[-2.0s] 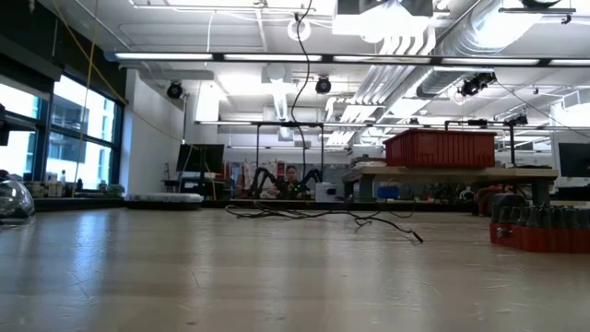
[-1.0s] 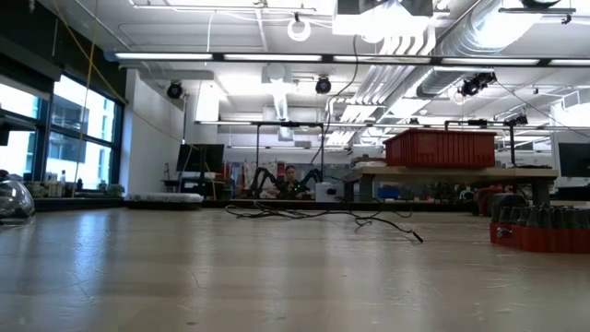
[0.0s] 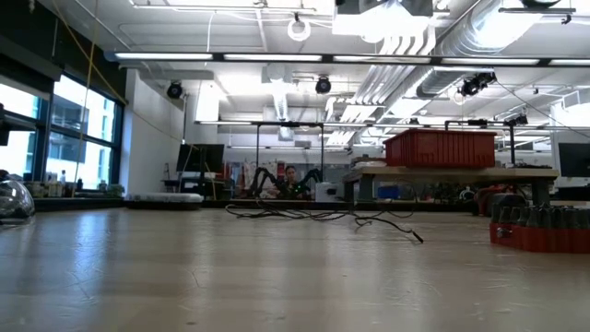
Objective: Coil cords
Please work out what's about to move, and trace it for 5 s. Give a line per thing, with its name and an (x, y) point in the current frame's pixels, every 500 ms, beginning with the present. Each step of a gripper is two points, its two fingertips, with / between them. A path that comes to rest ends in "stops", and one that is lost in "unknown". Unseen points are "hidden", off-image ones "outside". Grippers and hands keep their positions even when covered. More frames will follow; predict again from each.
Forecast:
black cord: (327, 191) (338, 187) (334, 188) (332, 187) (336, 185) (338, 185) (332, 186) (332, 186) (339, 186) (339, 187) (329, 188)

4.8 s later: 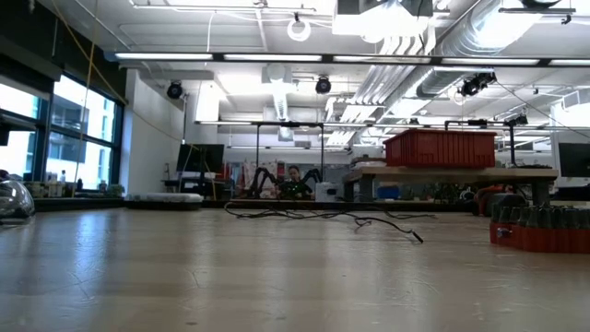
black cord: (339, 187) (318, 188) stops

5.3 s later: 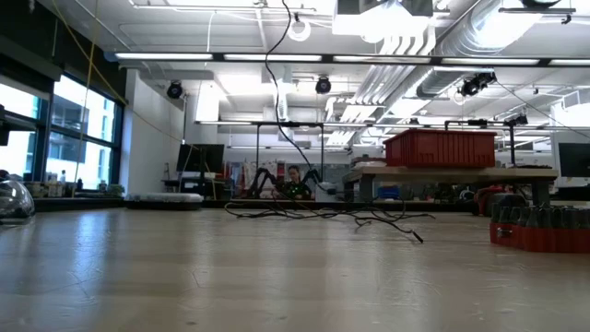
black cord: (317, 188) (321, 189) (330, 189) (314, 189) (319, 189) (326, 190) (327, 193) (325, 193) (323, 192) (312, 192) (287, 192)
right gripper: outside outside outside outside outside outside outside outside (315, 23)/(317, 25) (340, 19)/(344, 23) (351, 8)/(356, 16)

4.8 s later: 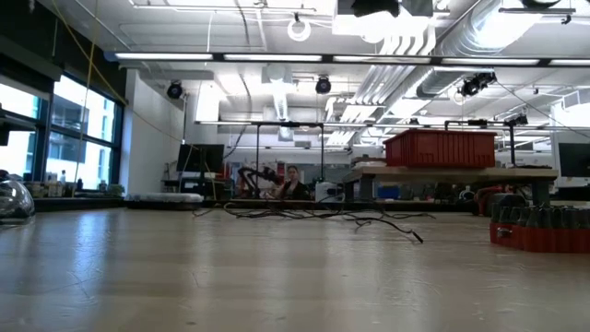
black cord: (293, 192) (277, 192) (275, 192) (275, 192) (280, 192) (284, 192) (288, 192) (296, 191) (320, 189) (314, 187) (327, 188)
black round cord spool: hidden (278, 9) (273, 2) (281, 1) (297, 1) (312, 0) (286, 1) (206, 2) hidden hidden hidden

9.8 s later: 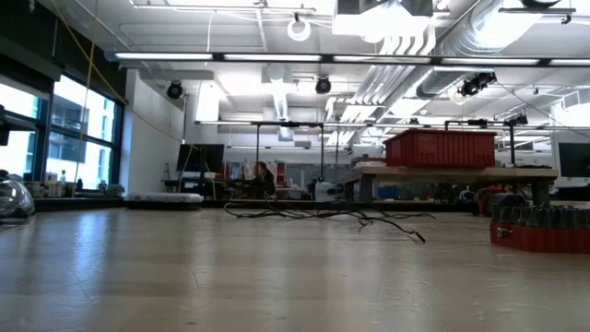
black round cord spool: hidden hidden (243, 15) hidden hidden hidden hidden hidden (270, 3) stops

